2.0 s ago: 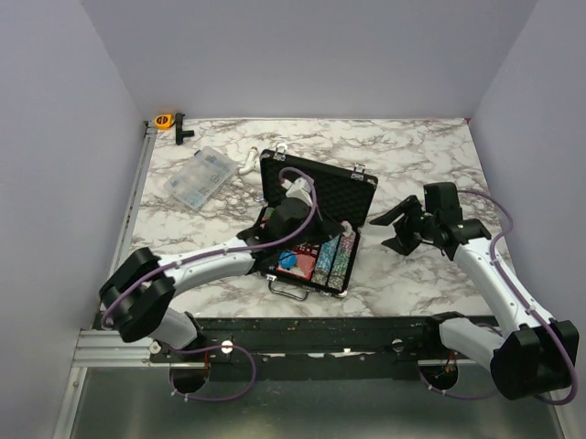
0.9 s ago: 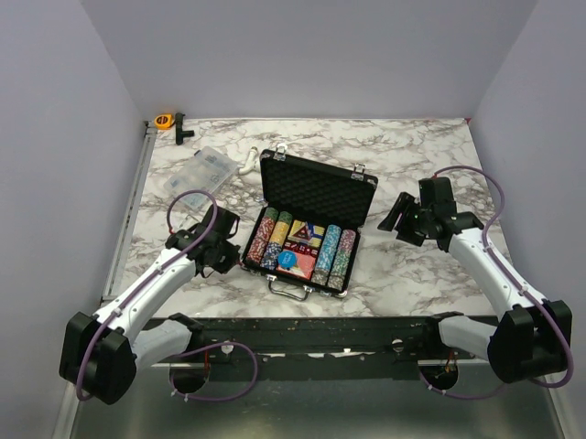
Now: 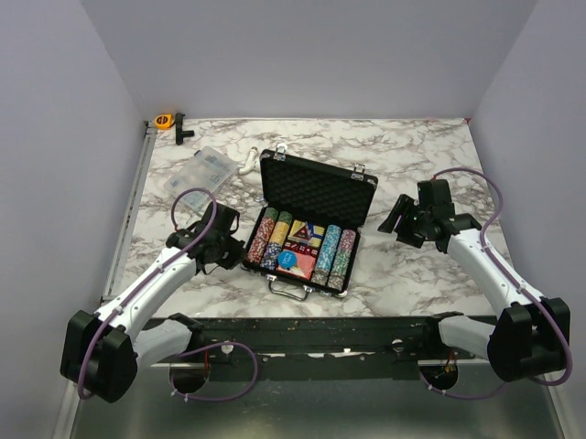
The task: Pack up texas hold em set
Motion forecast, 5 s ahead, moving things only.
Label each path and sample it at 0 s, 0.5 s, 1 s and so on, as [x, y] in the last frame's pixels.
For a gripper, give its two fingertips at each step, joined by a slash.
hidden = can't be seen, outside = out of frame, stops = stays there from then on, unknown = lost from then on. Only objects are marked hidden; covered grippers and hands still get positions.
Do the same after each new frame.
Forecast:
robot's left gripper: [244, 255]/[244, 255] [245, 254]/[245, 254] [242, 256]/[242, 256] [242, 260]/[242, 259] [244, 260]/[244, 260] [247, 258]/[247, 258] [244, 269]/[253, 251] [242, 237]/[263, 215] [256, 176]/[281, 183] [251, 179]/[278, 192] [253, 179]/[279, 192]
robot's right gripper: [381, 228]/[397, 237] [381, 229]/[397, 238] [381, 231]/[397, 240] [381, 232]/[397, 241] [381, 232]/[397, 242] [381, 233]/[397, 242] [381, 233]/[397, 242] [379, 225]/[399, 237] [369, 190]/[386, 199] [366, 172]/[378, 177] [365, 183]/[371, 184]

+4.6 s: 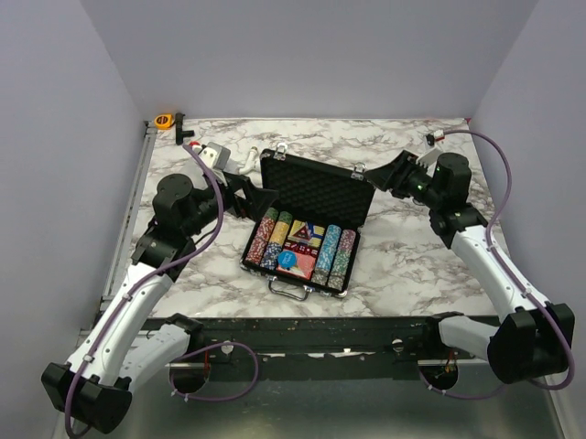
black poker case: [308, 224] [306, 231] [302, 248] stops
robot's left gripper: [251, 179]/[278, 192] [253, 180]/[279, 192] [257, 181]/[282, 193] [284, 198]/[300, 204] [305, 240]/[316, 239] [304, 246]/[314, 245] [304, 246]/[313, 246] [301, 245]/[311, 245] [274, 241]/[285, 239] [256, 262]/[260, 260] [252, 271]/[253, 270]
robot's right gripper: [366, 174]/[376, 177] [364, 188]/[370, 189] [362, 216]/[381, 219] [331, 254]/[349, 253] [312, 281]/[322, 276] [322, 294]/[322, 294] [324, 300]/[324, 300] [327, 294]/[327, 294] [297, 270]/[297, 270] [298, 242]/[298, 242] [299, 247]/[299, 247]

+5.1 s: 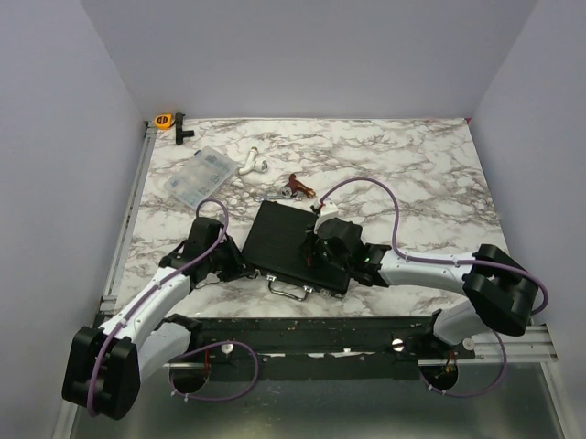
black poker case: [299, 251] [299, 251] [299, 251] [299, 251] [299, 251] [302, 248] [308, 244] [310, 241] stops
robot's left gripper: [253, 272]/[255, 271] [252, 272]/[254, 272] [251, 284]/[252, 283] [244, 276]/[253, 270] [248, 282]/[249, 281] [253, 275]/[253, 275] [258, 266]/[258, 266] [255, 267]/[257, 265] [269, 263]/[269, 263] [251, 236]/[260, 231] [202, 171]/[231, 171]
robot's right gripper: [299, 247]/[299, 247] [299, 248]/[299, 248] [299, 251]/[299, 251] [302, 251]/[302, 251] [303, 251]/[303, 251] [302, 254]/[302, 254] [297, 254]/[297, 254] [295, 254]/[295, 254] [293, 252]/[293, 252] [308, 240]/[309, 240] [372, 183]/[410, 189]

